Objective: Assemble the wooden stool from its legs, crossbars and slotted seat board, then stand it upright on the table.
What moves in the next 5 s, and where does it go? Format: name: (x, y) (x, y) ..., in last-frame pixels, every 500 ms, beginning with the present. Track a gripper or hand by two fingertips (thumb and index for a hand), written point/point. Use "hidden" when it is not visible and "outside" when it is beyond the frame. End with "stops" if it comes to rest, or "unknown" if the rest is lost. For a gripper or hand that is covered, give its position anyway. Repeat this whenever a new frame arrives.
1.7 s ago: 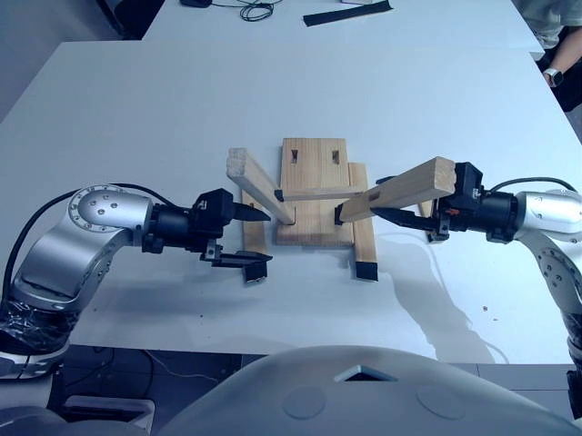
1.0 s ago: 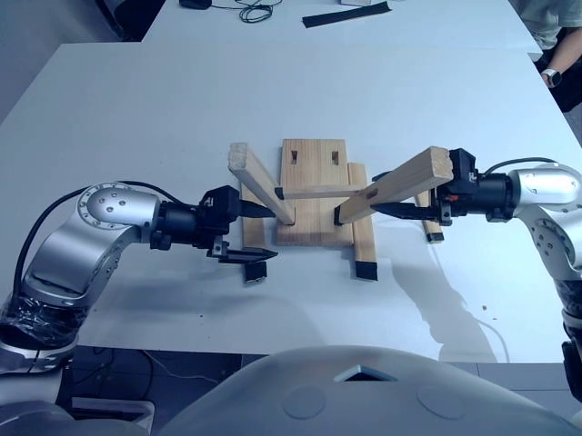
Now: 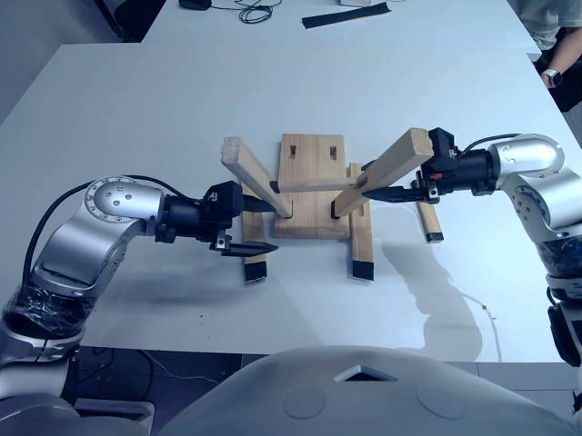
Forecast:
partly assembled wooden stool: (315, 183) (314, 182) (313, 181) (317, 175) (313, 177) (309, 180) (304, 182) (300, 184) (290, 185) (284, 185) (289, 187)
wooden leg with black tip: (254, 227) (253, 227) (253, 226) (253, 226) (253, 226) (252, 226) (251, 227) (250, 227) (244, 227) (239, 227) (239, 225)
left gripper: (276, 210)/(279, 247) (273, 196)/(275, 233) (270, 183)/(271, 218) (275, 173)/(277, 207) (220, 176)/(223, 208) (253, 168)/(253, 199) (287, 160)/(283, 190) (320, 152)/(313, 181) (317, 150)/(312, 179) (314, 147)/(309, 176) (305, 131)/(312, 163)
right gripper: (362, 193)/(361, 168) (360, 193)/(360, 167) (358, 192)/(358, 166) (361, 186)/(361, 162) (356, 188)/(357, 163) (353, 190)/(352, 164) (349, 191)/(347, 166) (346, 193)/(342, 167) (336, 191)/(332, 165) (330, 188)/(324, 163) (334, 196)/(330, 170)

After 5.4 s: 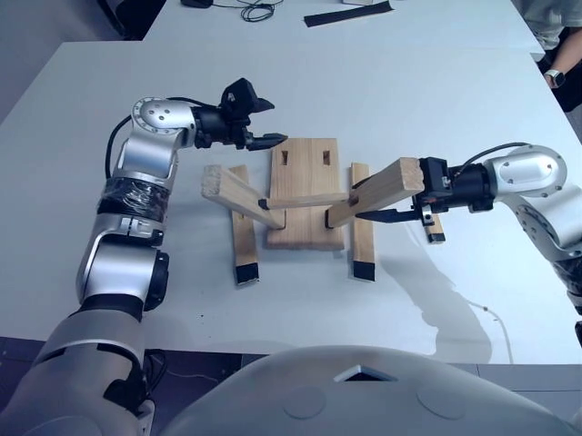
partly assembled wooden stool: (308, 194) (326, 206) (329, 208) (332, 207) (334, 203) (336, 200) (336, 198) (335, 198) (332, 199) (330, 200) (328, 201)
wooden leg with black tip: (362, 222) (369, 223) stops
left gripper: (275, 106)/(288, 137) (242, 168)/(246, 203) (270, 191)/(271, 228) (290, 207)/(290, 243) (295, 210)/(297, 241) (295, 207)/(300, 235) (295, 202)/(301, 227) (294, 203)/(300, 228) (294, 207)/(299, 232) (293, 212)/(297, 238) (291, 219)/(293, 249)
right gripper: (355, 215)/(352, 187) (376, 230)/(374, 201) (379, 231)/(376, 202) (381, 229)/(378, 200) (383, 221)/(381, 194) (385, 216)/(382, 189) (385, 214)/(382, 189) (383, 214)/(381, 188) (380, 215)/(377, 189) (376, 216)/(374, 190) (374, 217)/(372, 190)

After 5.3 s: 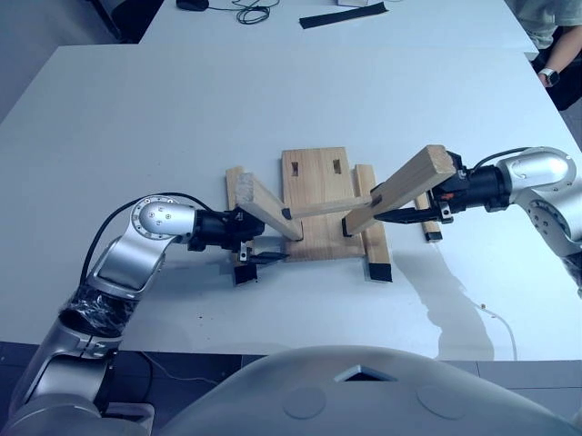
partly assembled wooden stool: (326, 202) (313, 197) (308, 198) (303, 203) (294, 219) (294, 219) (294, 219) (294, 219) (294, 218) (290, 233) (299, 226)
left gripper: (290, 223)/(290, 255) (275, 184)/(277, 214) (282, 133)/(289, 168) (332, 142)/(333, 180) (331, 173)/(325, 215) (334, 152)/(334, 193) (337, 135)/(340, 171) (335, 135)/(338, 165) (330, 136)/(334, 162) (304, 220)/(294, 245) (287, 115)/(294, 144)
right gripper: (373, 217)/(370, 191) (359, 217)/(357, 191) (354, 217)/(351, 191) (349, 220)/(346, 193) (342, 230)/(336, 204) (342, 230)/(336, 203) (342, 230)/(336, 203) (342, 230)/(336, 203) (342, 231)/(336, 204) (341, 244)/(334, 217) (362, 247)/(360, 215)
human hand: (529, 90)/(527, 100) (529, 90)/(527, 100) (529, 89)/(527, 99) (527, 87)/(525, 97) (527, 87)/(526, 97) (527, 87)/(526, 97) (527, 87)/(526, 97) (528, 70)/(527, 84) (530, 42)/(528, 61) (537, 46)/(534, 64) (543, 45)/(539, 64)

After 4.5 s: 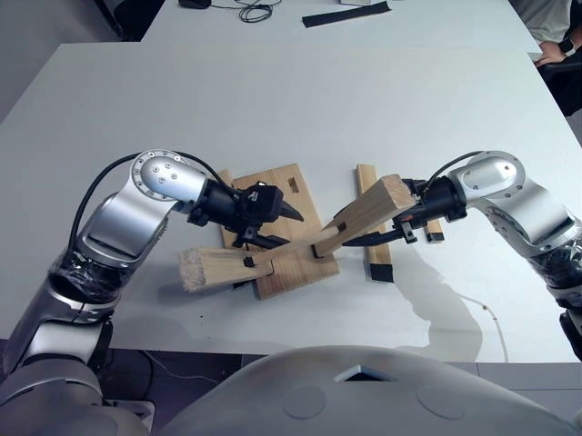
partly assembled wooden stool: (290, 233) (299, 226) (300, 225) (305, 223) (309, 219) (311, 217) (311, 216) (314, 216) (318, 215) stops
left gripper: (304, 220)/(294, 245) (287, 115)/(294, 144) (238, 203)/(234, 209) (259, 196)/(258, 215) (268, 175)/(271, 199) (258, 191)/(266, 219) (250, 207)/(259, 238) (258, 206)/(260, 237) (268, 205)/(262, 236) (269, 202)/(259, 233) (268, 197)/(256, 229)
right gripper: (341, 244)/(334, 217) (362, 247)/(360, 215) (397, 243)/(400, 238) (395, 231)/(398, 223) (394, 231)/(397, 217) (394, 243)/(396, 217) (389, 243)/(393, 211) (381, 247)/(386, 201) (374, 253)/(380, 192) (372, 246)/(376, 198) (371, 235)/(374, 207)

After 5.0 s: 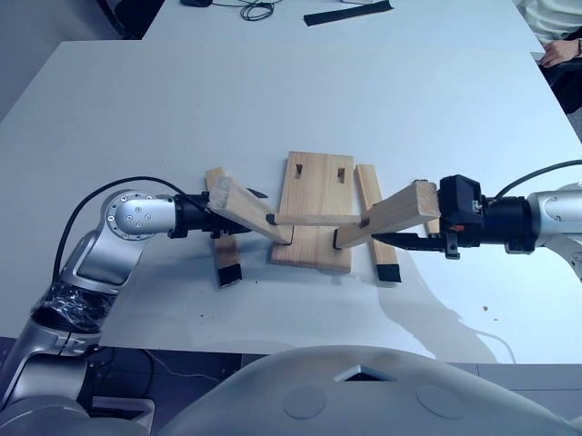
partly assembled wooden stool: (317, 212) (312, 210) (306, 213) (299, 214) (289, 226) (283, 225) (288, 217) (294, 211) (292, 207) (290, 203) (288, 198)
left gripper: (268, 197)/(256, 229) (232, 132)/(237, 157) (327, 146)/(323, 175) (336, 187)/(329, 215) (330, 204)/(322, 232) (329, 155)/(326, 186) (285, 141)/(290, 170) (245, 155)/(257, 177) (258, 133)/(278, 152) (268, 115)/(294, 132) (261, 111)/(290, 130)
right gripper: (371, 235)/(374, 207) (365, 233)/(367, 205) (359, 235)/(361, 207) (355, 238)/(355, 209) (346, 247)/(345, 217) (339, 244)/(338, 214) (342, 238)/(343, 209) (345, 234)/(347, 204) (340, 227)/(341, 198) (336, 220)/(335, 192) (332, 214)/(331, 186)
human hand: (543, 47)/(538, 64) (546, 48)/(541, 64) (539, 45)/(535, 62) (539, 45)/(535, 62) (540, 46)/(534, 62) (537, 45)/(533, 63) (537, 46)/(535, 64) (539, 50)/(536, 64) (534, 51)/(531, 64) (531, 52)/(527, 64) (530, 52)/(526, 64)

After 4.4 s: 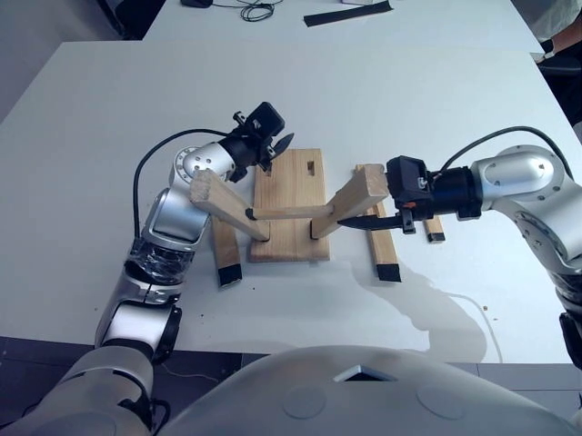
partly assembled wooden stool: (290, 203) (288, 199) (286, 194) (285, 191) (288, 190) (291, 190) (293, 190) (293, 189) (295, 191) stops
left gripper: (269, 115)/(295, 133) (262, 111)/(290, 130) (256, 108)/(286, 127) (244, 109)/(278, 129) (216, 131)/(257, 147) (188, 154)/(235, 165) (175, 166)/(224, 180) (170, 149)/(223, 160) (219, 145)/(264, 161) (230, 134)/(269, 158) (195, 103)/(240, 125)
right gripper: (336, 222)/(336, 193) (333, 215)/(332, 188) (329, 209)/(328, 182) (333, 200)/(335, 174) (365, 181)/(382, 158) (397, 162)/(428, 143) (436, 131)/(476, 128) (396, 140)/(436, 132) (348, 165)/(381, 151) (355, 161)/(389, 150) (357, 72)/(405, 67)
human hand: (531, 52)/(527, 64) (530, 52)/(526, 64) (529, 52)/(525, 64) (528, 53)/(525, 65) (528, 60)/(525, 71) (527, 66)/(526, 77) (537, 94)/(535, 104) stops

